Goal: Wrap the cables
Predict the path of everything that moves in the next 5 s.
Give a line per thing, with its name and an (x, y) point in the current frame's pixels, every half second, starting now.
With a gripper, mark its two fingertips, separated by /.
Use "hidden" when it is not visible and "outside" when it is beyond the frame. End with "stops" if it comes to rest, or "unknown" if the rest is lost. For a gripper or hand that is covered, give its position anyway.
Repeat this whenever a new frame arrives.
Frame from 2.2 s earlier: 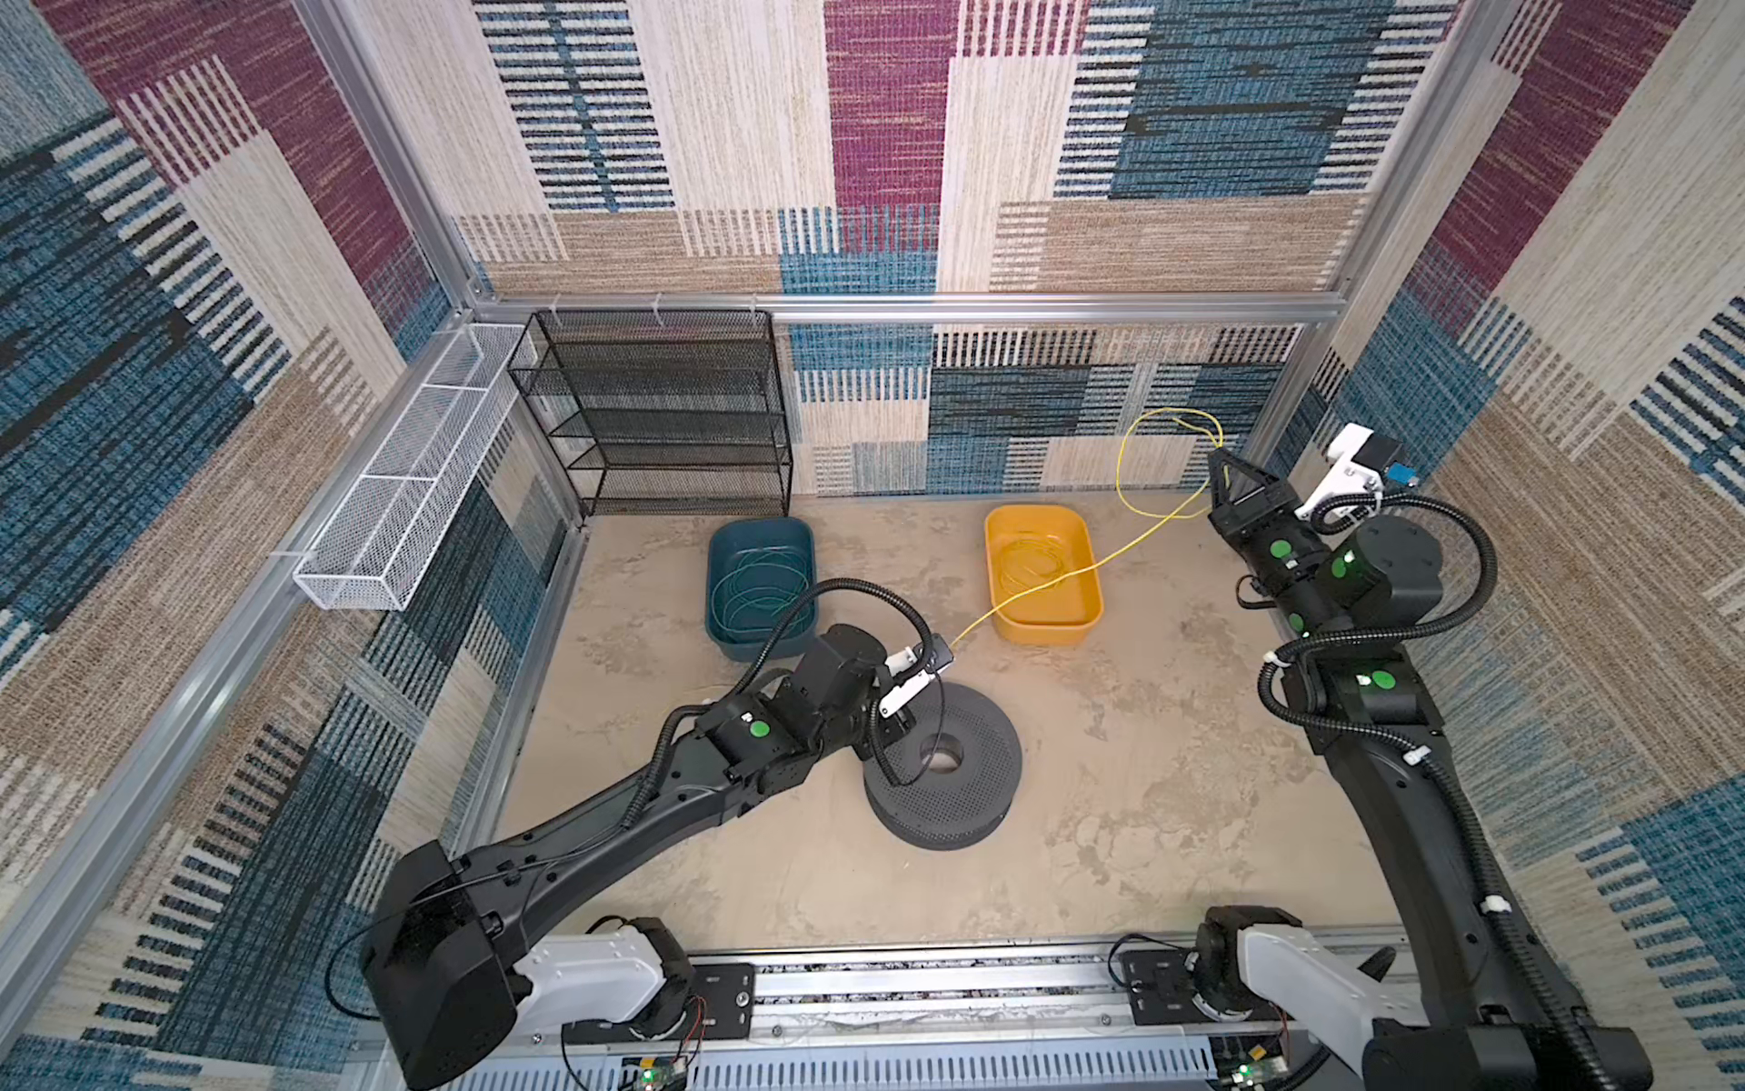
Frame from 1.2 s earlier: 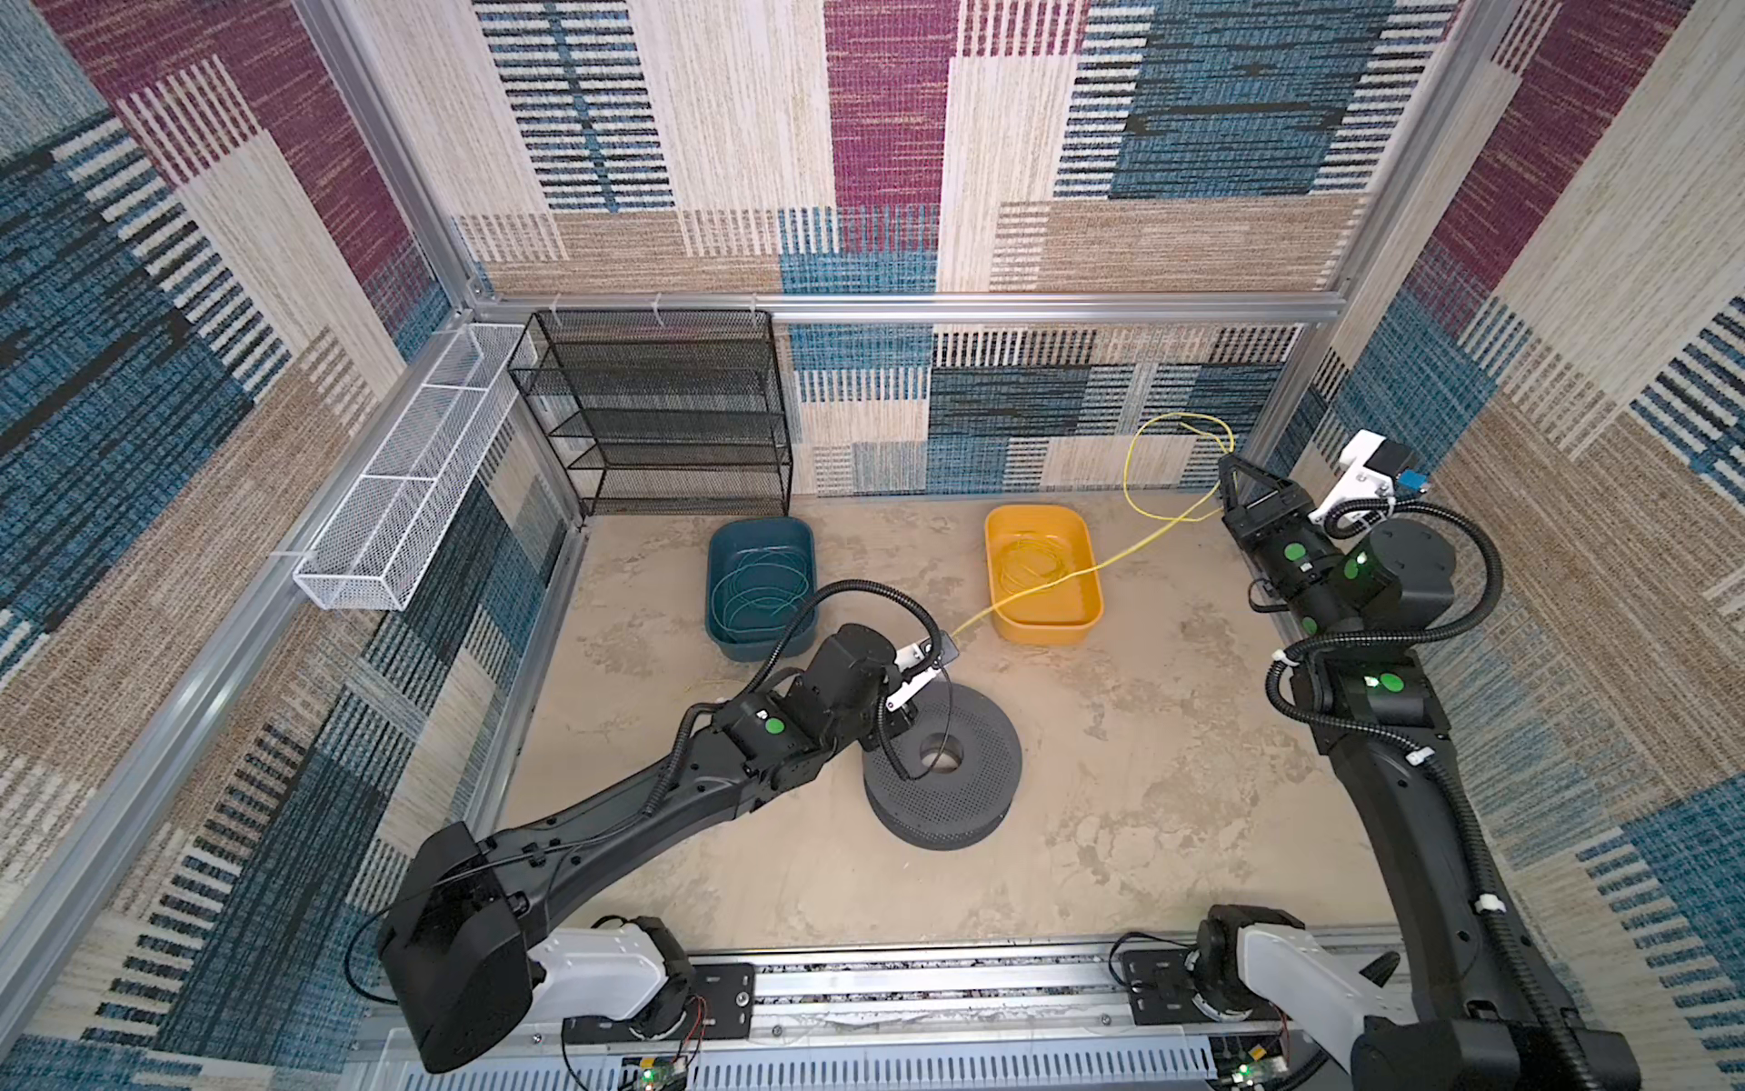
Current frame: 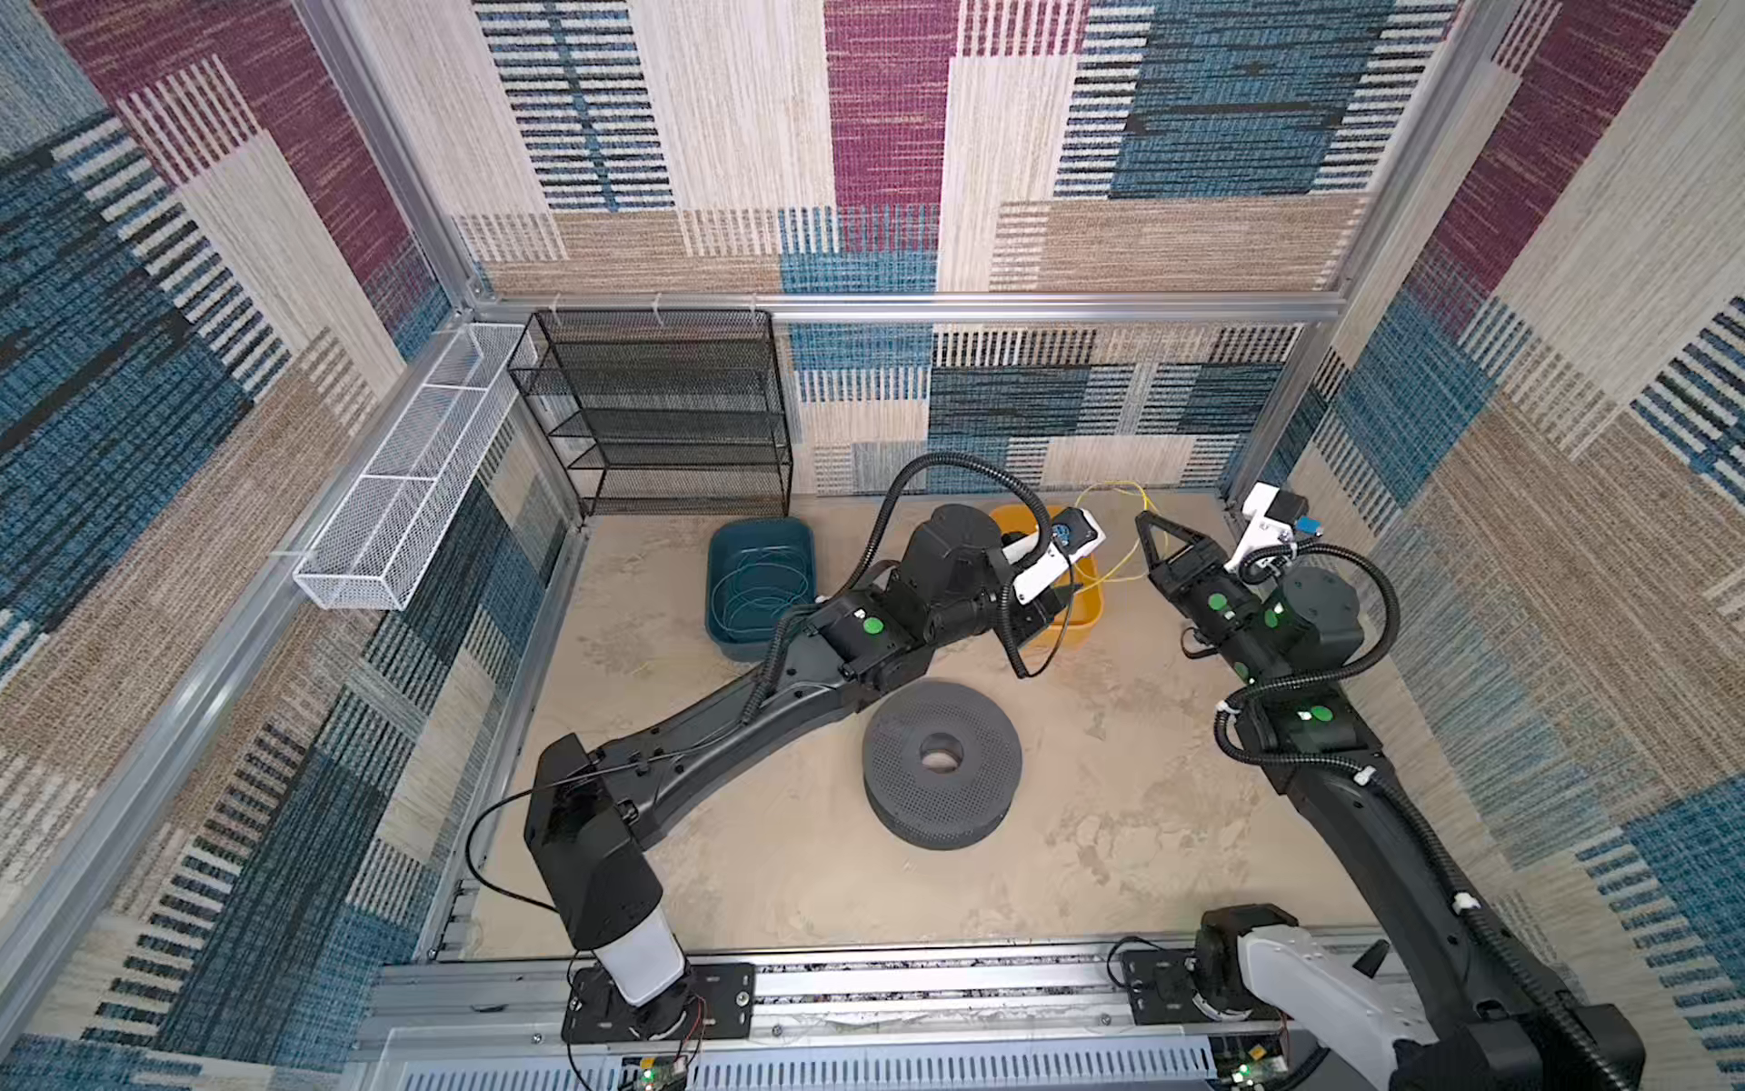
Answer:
yellow cable: (1099, 559) (1072, 576) (1066, 581) (1055, 579) (1048, 583) (1006, 596) (954, 612) (912, 624) (906, 632) (901, 671) (922, 671)
robot's left gripper: (1058, 553)/(1079, 585) (1101, 549)/(1117, 572) (1113, 564)/(1115, 566) (1102, 583)/(1102, 584) (1070, 603)/(1071, 604) (1010, 640)/(1010, 640) (998, 643)/(999, 643) (999, 640)/(999, 641) (976, 658)/(977, 659) (943, 691)/(944, 692) (895, 691)/(895, 692)
robot's right gripper: (1141, 516)/(1142, 517) (1122, 523)/(1122, 523) (1117, 525)/(1117, 526) (1110, 528)/(1117, 538) (1150, 509)/(1169, 519) (1054, 564)/(1069, 566) (1032, 592)/(1043, 593) (1027, 598)/(1029, 598) (1039, 564)/(1040, 564) (1144, 473)/(1145, 473) (1254, 444)/(1254, 445)

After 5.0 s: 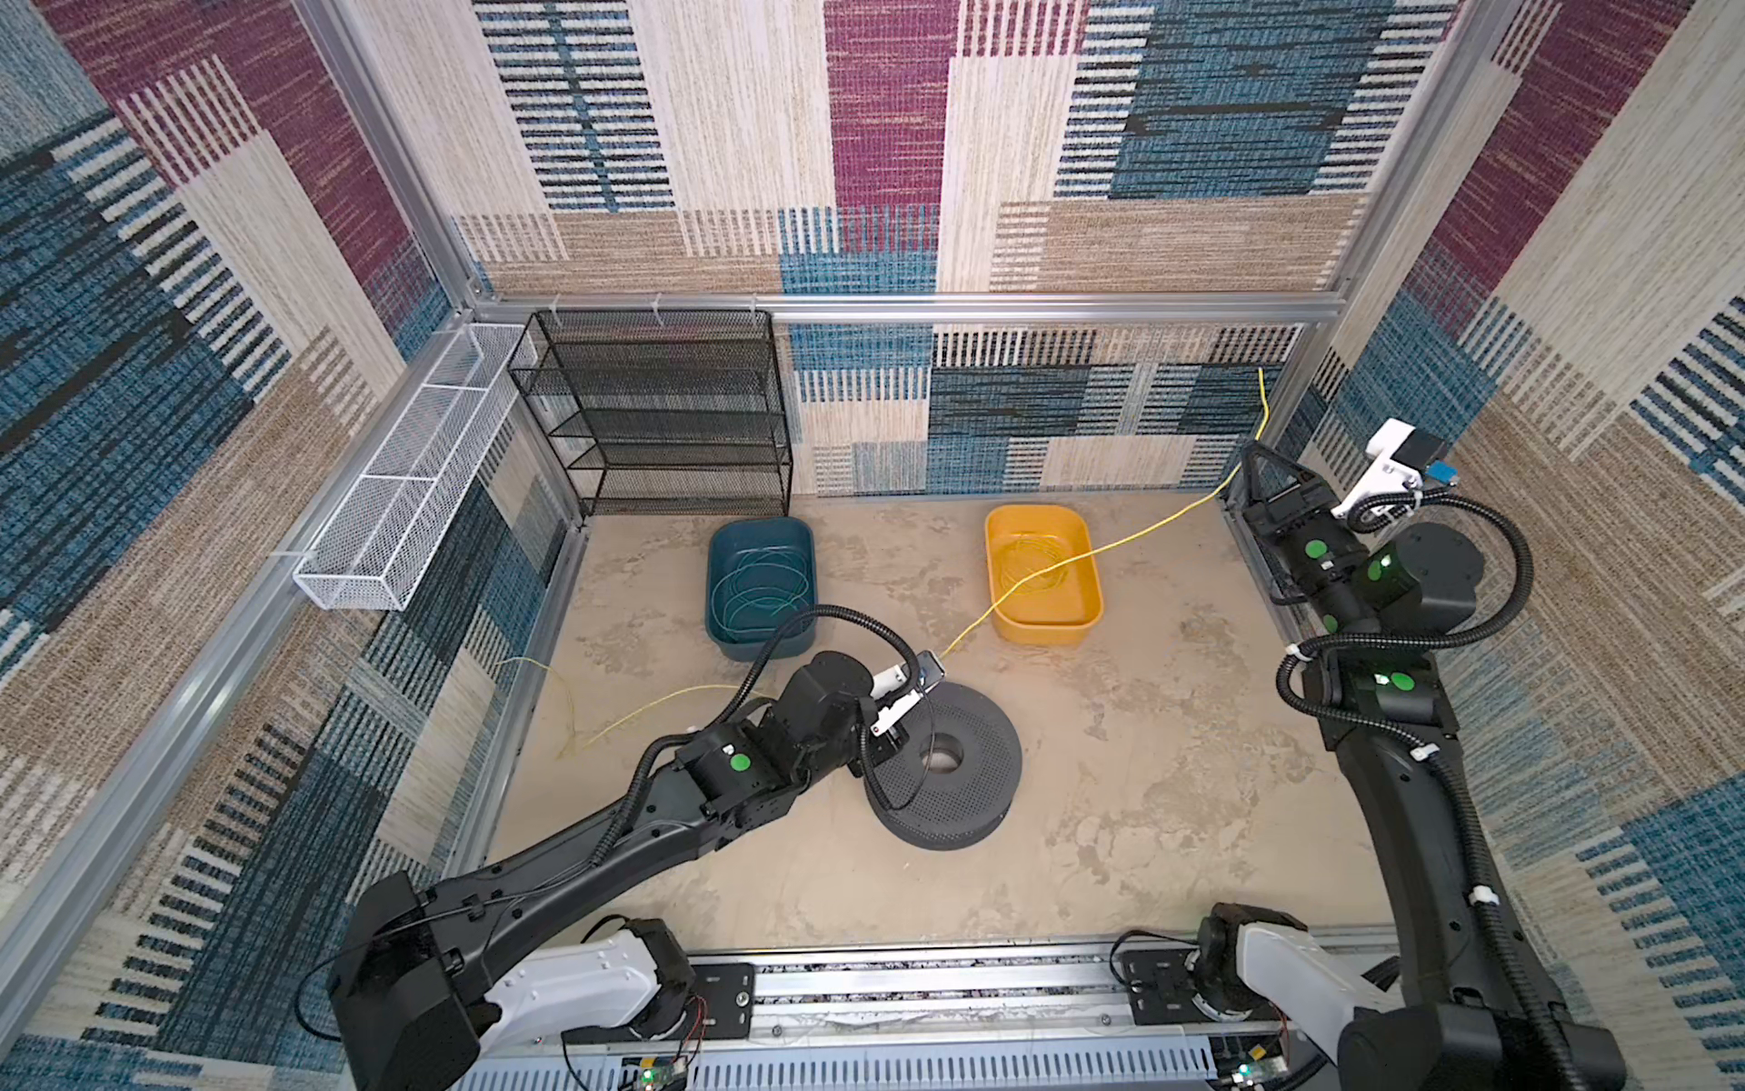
yellow cable: (922, 671) (927, 651) (922, 636) (895, 690) (854, 771) (860, 808) (848, 811) (838, 807) (822, 813) (801, 828) (783, 841)
robot's left gripper: (895, 691)/(895, 692) (888, 694)/(889, 694) (862, 669)/(887, 708) (990, 555)/(1017, 595) (1132, 566)/(1148, 593) (1143, 587)/(1143, 588) (1136, 587)/(1141, 595) (1129, 602)/(1134, 609) (1119, 624)/(1119, 625) (1076, 658)/(1077, 659) (1071, 662)/(1071, 663)
robot's right gripper: (1254, 444)/(1254, 445) (1264, 462)/(1264, 463) (1272, 467)/(1272, 468) (1225, 486)/(1226, 487) (1163, 542)/(1163, 543) (1145, 551)/(1145, 551) (1143, 554)/(1143, 554) (1144, 553)/(1144, 554) (1141, 550)/(1147, 557) (1119, 517)/(1134, 521) (1095, 543)/(1104, 543)

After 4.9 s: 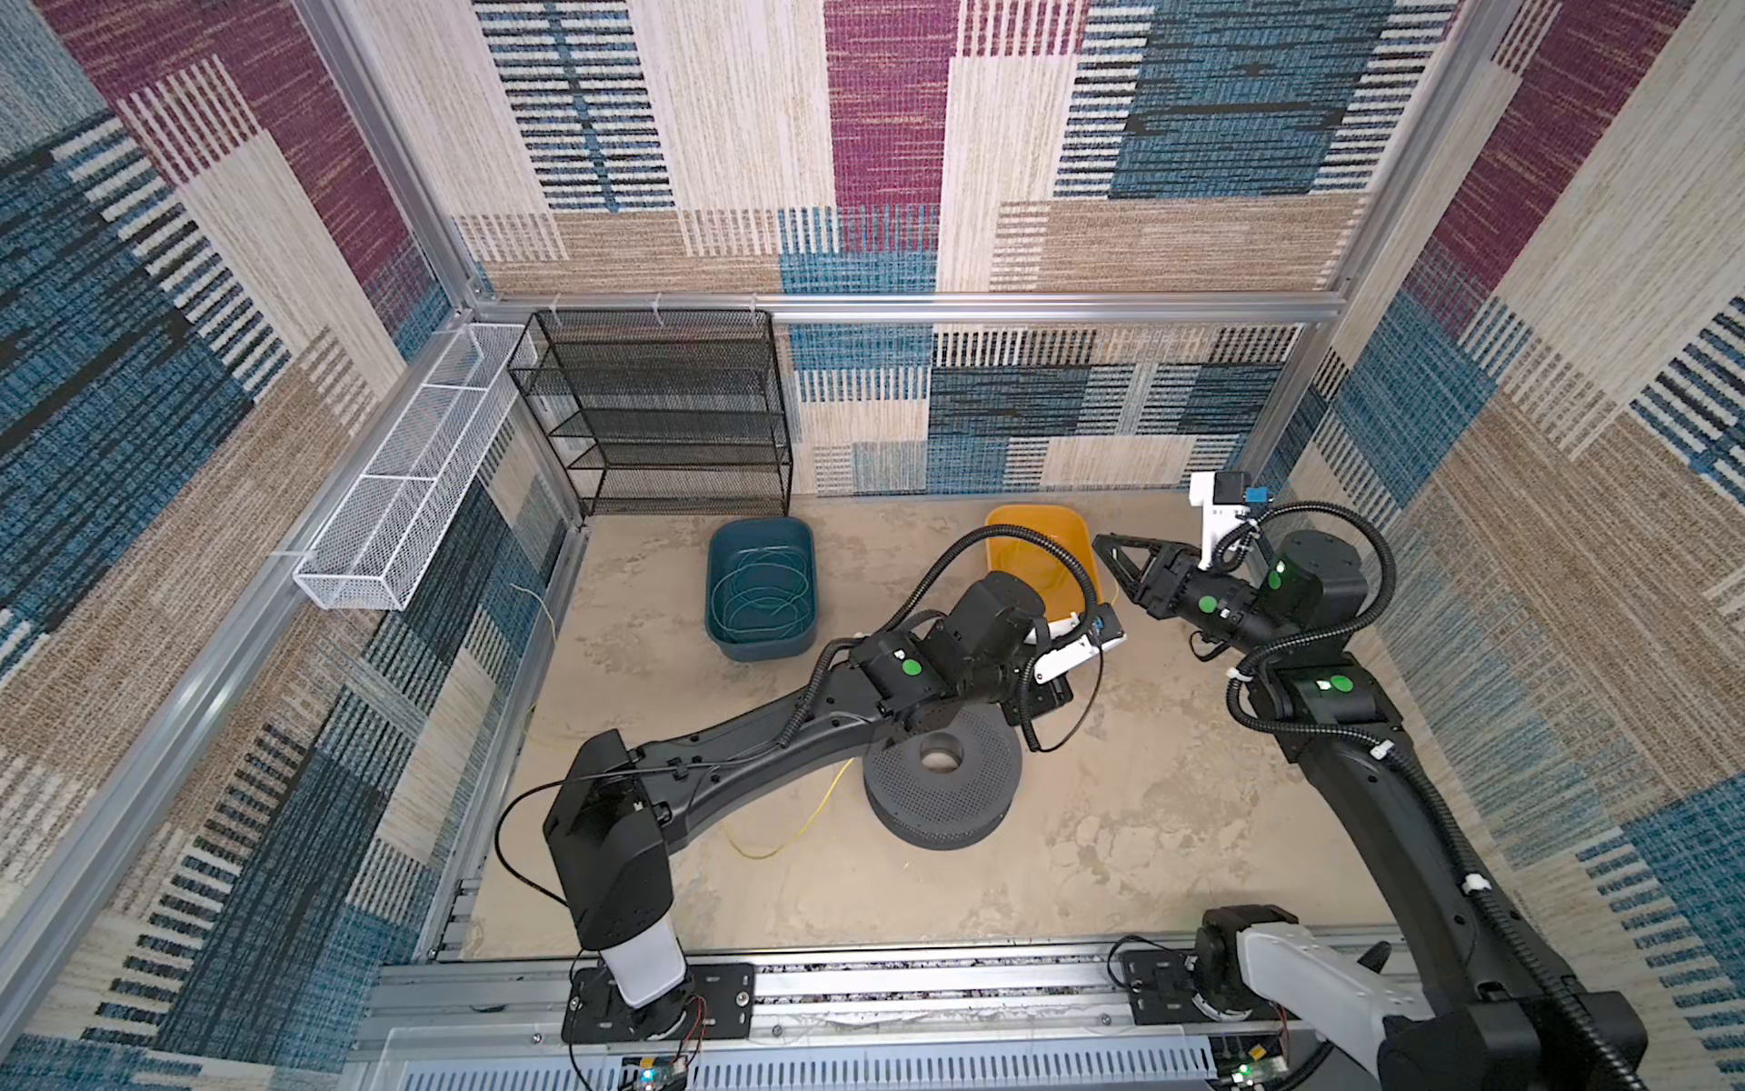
yellow cable: (782, 840) (785, 850) (781, 858) (765, 871) (770, 859) (784, 817) (843, 726) (849, 732) (862, 707) (915, 627) (969, 569)
robot's left gripper: (1071, 662)/(1072, 663) (1066, 663)/(1067, 664) (1069, 656)/(1070, 657) (1019, 651)/(1019, 652) (1037, 641)/(1038, 642) (1016, 622)/(1046, 667) (826, 636)/(895, 688) (814, 728)/(856, 761) (842, 742)/(843, 742) (912, 677)/(912, 677) (1015, 572)/(1016, 572)
robot's right gripper: (1096, 540)/(1108, 541) (1116, 553)/(1117, 553) (1136, 540)/(1137, 540) (1111, 555)/(1126, 561) (1047, 604)/(1049, 605) (1066, 575)/(1067, 575) (1120, 557)/(1121, 558) (1122, 555)/(1123, 556) (1123, 550)/(1124, 550) (1120, 550)/(1146, 562) (1038, 638)/(1057, 629)

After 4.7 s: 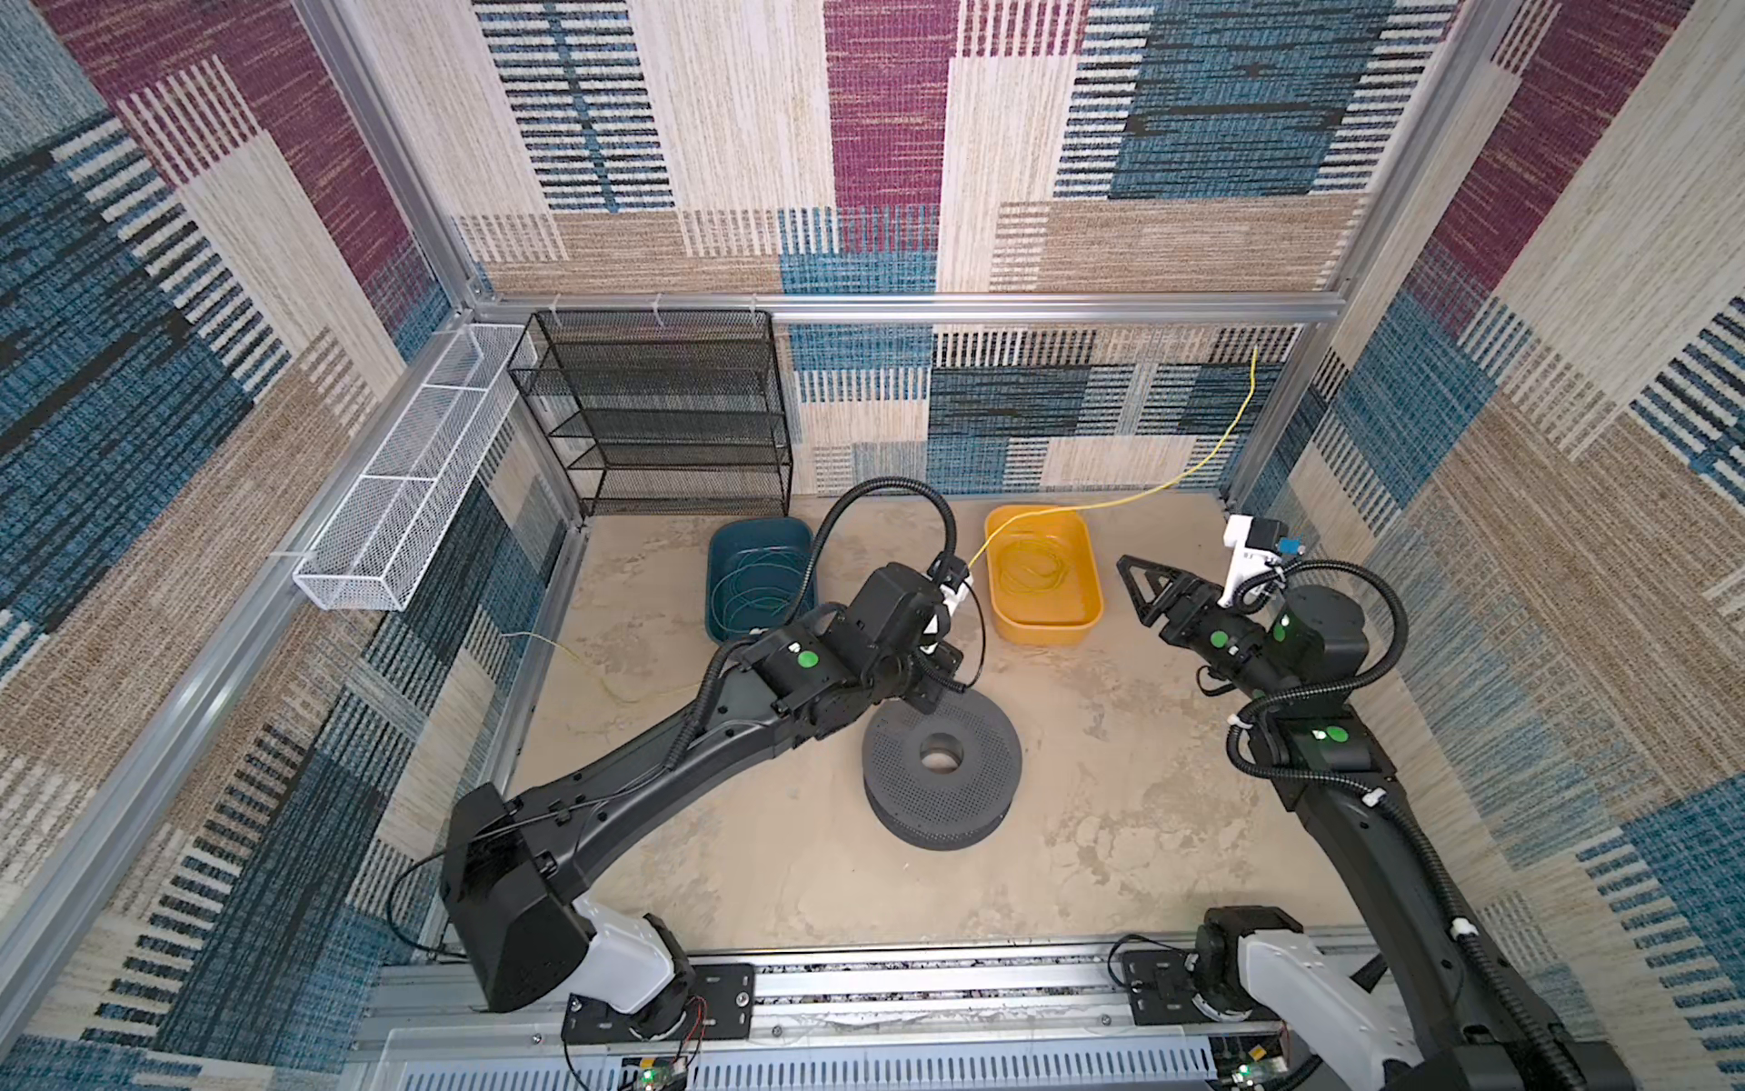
yellow cable: (933, 600) (987, 554) (1042, 508) (1094, 492) (1113, 543) (1105, 576) (1101, 580) (1091, 585) (1085, 604) stops
robot's left gripper: (941, 651)/(942, 651) (1047, 553)/(1048, 553) (1069, 556)/(1070, 557) (1062, 547)/(1082, 558) (811, 605)/(888, 635) (728, 678)/(789, 679) (761, 640)/(789, 640) (768, 637)/(770, 637) (810, 651)/(810, 651) (861, 647)/(862, 648) (904, 656)/(905, 656)
robot's right gripper: (1120, 561)/(1146, 571) (1018, 657)/(1037, 640) (1008, 615)/(1031, 605) (1018, 604)/(1018, 603) (1070, 585)/(1071, 585) (1070, 596)/(1071, 596) (1068, 597)/(1069, 597) (1072, 587)/(1073, 587) (1081, 571)/(1103, 580) (1001, 615)/(1013, 622) (939, 601)/(945, 617)

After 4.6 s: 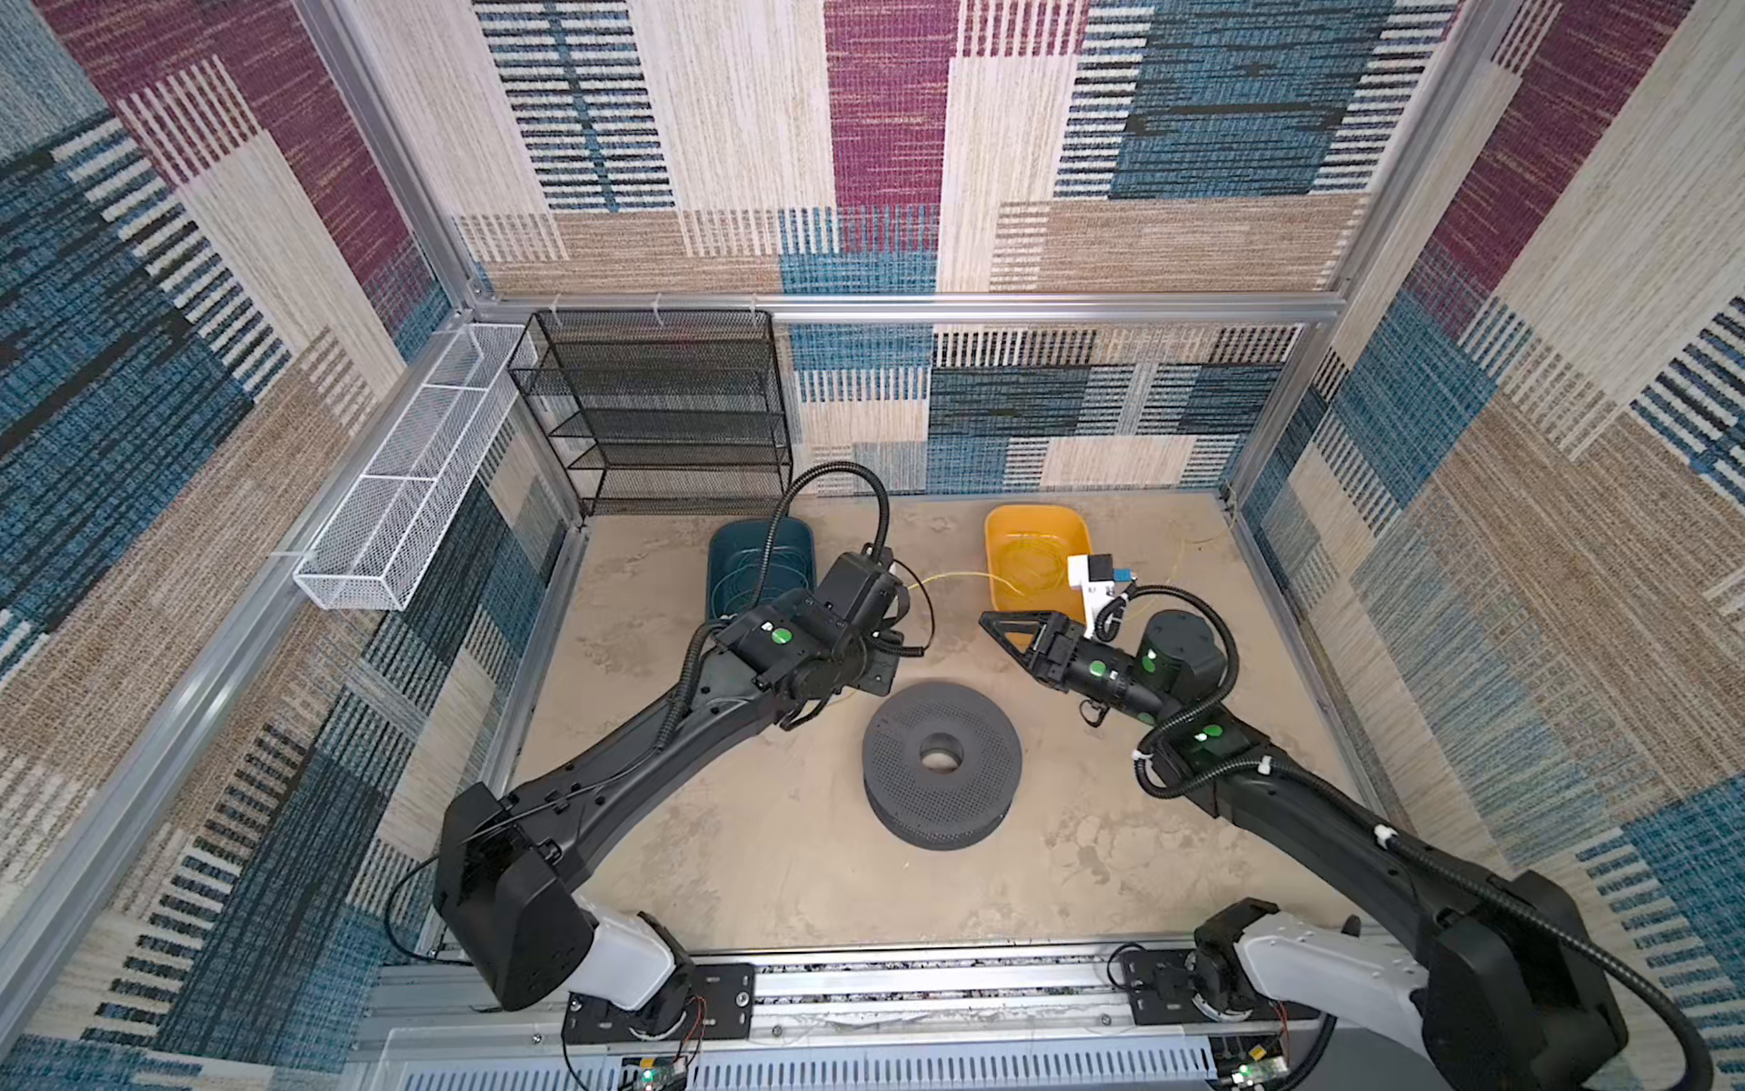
yellow cable: (1082, 611) (1077, 602) (1071, 593) (1067, 583) (1071, 570) (1076, 565) (1085, 583) (1099, 628) (1114, 672) (1123, 704) (1119, 705)
robot's left gripper: (873, 648)/(874, 649) (908, 659)/(909, 660) (904, 664)/(920, 672) (791, 651)/(846, 678) (831, 700)/(869, 746) (830, 697)/(853, 724) (840, 707)/(842, 709) (833, 702)/(834, 702) (842, 668)/(843, 668) (848, 640)/(849, 640) (855, 625)/(856, 626)
robot's right gripper: (982, 618)/(993, 629) (936, 602)/(940, 614) (934, 606)/(935, 607) (966, 596)/(966, 597) (978, 595)/(979, 596) (994, 593)/(994, 594) (995, 596)/(995, 596) (995, 596)/(998, 601) (997, 649)/(1014, 660) (994, 683)/(1014, 698) (988, 689)/(990, 691)

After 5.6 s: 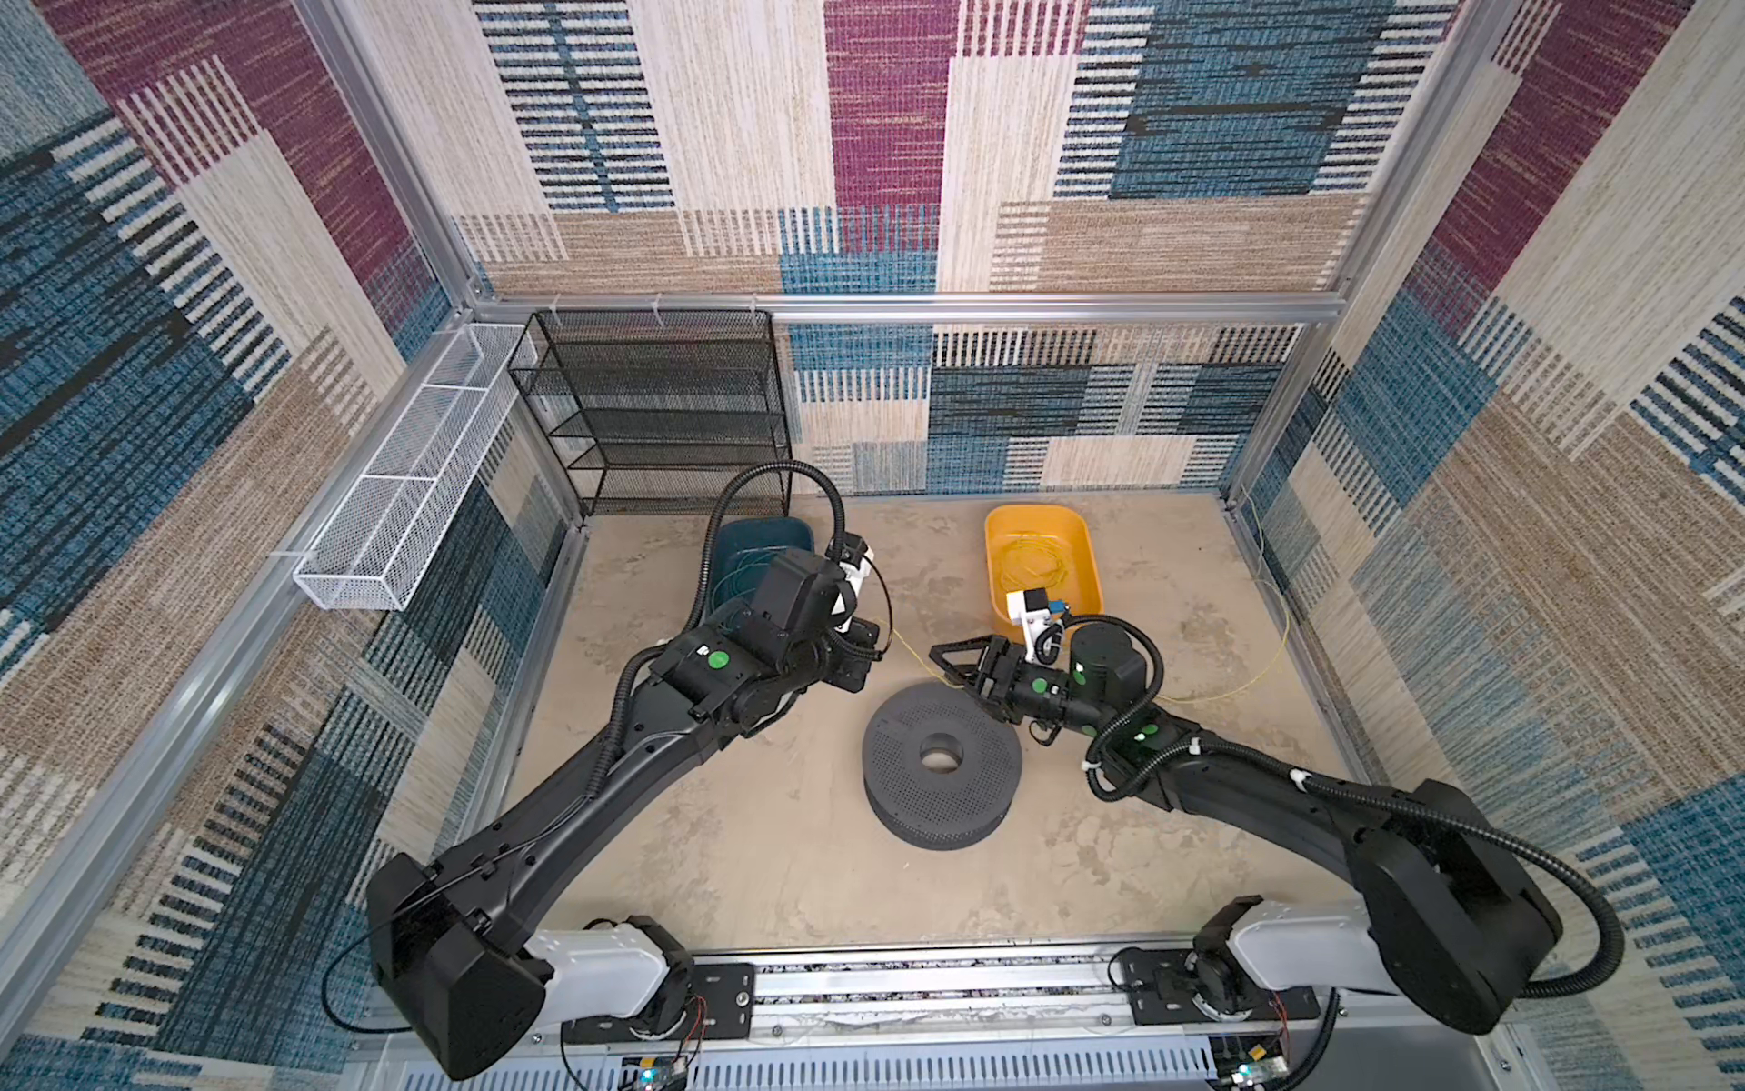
yellow cable: (1104, 682) (1101, 606) (1104, 589) (1111, 580) (1115, 575) (1115, 581) (1115, 581) (1113, 581) (1107, 634) (1008, 670) (976, 696)
robot's left gripper: (863, 633)/(864, 633) (858, 623)/(859, 623) (777, 580)/(833, 606) (782, 602)/(845, 628) (836, 641)/(881, 665) (848, 577)/(882, 594) (860, 565)/(892, 582) (878, 572)/(885, 576) (867, 567)/(868, 567) (849, 533)/(850, 533) (853, 537)/(854, 537)
robot's right gripper: (932, 653)/(946, 672) (949, 667)/(949, 667) (956, 656)/(957, 656) (966, 650)/(967, 651) (968, 644)/(969, 644) (967, 651)/(967, 652) (966, 652)/(966, 653) (966, 652)/(966, 652) (963, 661)/(976, 671) (988, 718)/(1017, 729) (1001, 684)/(1012, 686)

